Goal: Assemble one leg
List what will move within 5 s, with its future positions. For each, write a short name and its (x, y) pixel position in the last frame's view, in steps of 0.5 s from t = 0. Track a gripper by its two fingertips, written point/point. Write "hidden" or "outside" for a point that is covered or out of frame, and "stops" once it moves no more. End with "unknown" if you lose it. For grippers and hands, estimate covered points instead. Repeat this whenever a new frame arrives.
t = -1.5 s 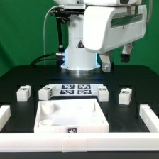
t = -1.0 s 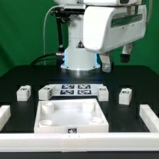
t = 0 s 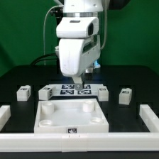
white square tabletop: (71, 116) (71, 116) (71, 116) (71, 116) (70, 117) (69, 118) (80, 119) (100, 120) (116, 120) stops
robot gripper: (80, 88)/(89, 78) (77, 99)/(83, 87) (75, 109)/(76, 95) (71, 113)/(71, 99) (70, 110)/(69, 102) (70, 108)/(69, 104) (81, 108)/(80, 104) (99, 109)/(98, 105) (112, 110)/(111, 106) (112, 115)/(108, 101) (110, 113)/(106, 99)

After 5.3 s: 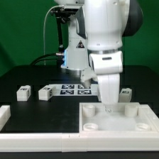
white table leg: (125, 96) (125, 96) (125, 96) (125, 96) (125, 96) (125, 96) (125, 96) (125, 96) (125, 96) (124, 96) (124, 90)
robot gripper: (109, 112)/(105, 97) (105, 93)/(102, 81) (100, 94)/(112, 84) (99, 92)/(122, 87) (104, 90)/(130, 89) (105, 86)/(132, 87) (108, 85)/(135, 86) (111, 88)/(137, 89) (111, 95)/(137, 96) (115, 96)/(132, 96) (116, 90)/(130, 91)

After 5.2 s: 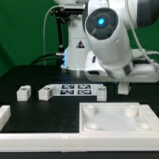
white table leg: (123, 87) (127, 76) (125, 76) (126, 76) (139, 80) (152, 89) (158, 93) (153, 99) (148, 106) (143, 111) (142, 112)
robot gripper: (116, 86)/(130, 87) (120, 76)/(134, 76) (118, 75)/(133, 74) (119, 76)/(134, 74) (131, 80)/(147, 76) (144, 89)/(158, 85) (151, 93)/(158, 88) (145, 100)/(157, 95) (139, 106)/(154, 102) (133, 112)/(152, 108) (127, 114)/(155, 109)

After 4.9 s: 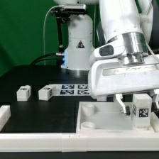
white table leg: (142, 112) (142, 112) (142, 112) (142, 112) (142, 112) (142, 112) (139, 111) (138, 110) (138, 109) (141, 109) (144, 110)
robot gripper: (128, 114)/(154, 110) (125, 115)/(158, 109) (127, 103)/(158, 97) (132, 103)/(158, 93) (126, 104)/(158, 95) (121, 105)/(156, 97) (125, 104)/(148, 100) (128, 102)/(146, 101) (129, 100)/(147, 101) (130, 100)/(153, 104) (131, 101)/(158, 107)

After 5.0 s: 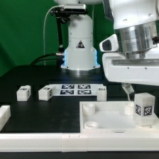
white table leg: (144, 110) (144, 110) (144, 110) (141, 110) (141, 111) (142, 111) (144, 112) stops
robot gripper: (131, 101)/(158, 107) (131, 104)/(158, 102) (125, 110)/(158, 101) (133, 109)/(150, 104) (131, 107)/(150, 107) (134, 106)/(149, 109) (133, 105)/(154, 111) (131, 108)/(158, 109) (131, 112)/(158, 107) (139, 113)/(154, 108) (138, 111)/(153, 110)

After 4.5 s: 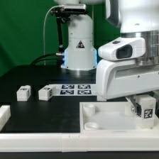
robot gripper: (139, 113)/(154, 108) (138, 111)/(153, 110) (137, 109)/(153, 112) (136, 107)/(154, 114) (131, 108)/(158, 113) (128, 110)/(158, 108) (133, 111)/(155, 107) (135, 110)/(153, 109) (135, 108)/(152, 112) (132, 107)/(156, 113) (128, 108)/(158, 111)

